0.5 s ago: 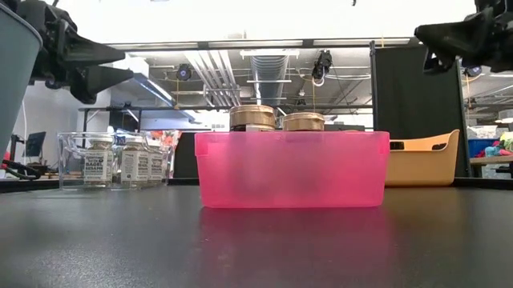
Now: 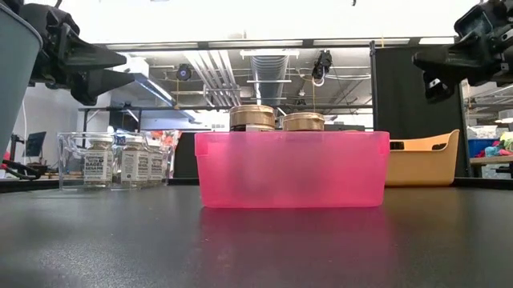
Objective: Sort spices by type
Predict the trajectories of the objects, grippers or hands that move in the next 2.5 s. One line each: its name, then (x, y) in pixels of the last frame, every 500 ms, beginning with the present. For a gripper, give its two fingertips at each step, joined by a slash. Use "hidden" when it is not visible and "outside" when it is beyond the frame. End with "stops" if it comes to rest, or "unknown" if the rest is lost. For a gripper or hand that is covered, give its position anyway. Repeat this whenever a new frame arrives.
left gripper: (127, 60)/(135, 78) (128, 66)/(136, 82) (129, 71)/(137, 86) stops

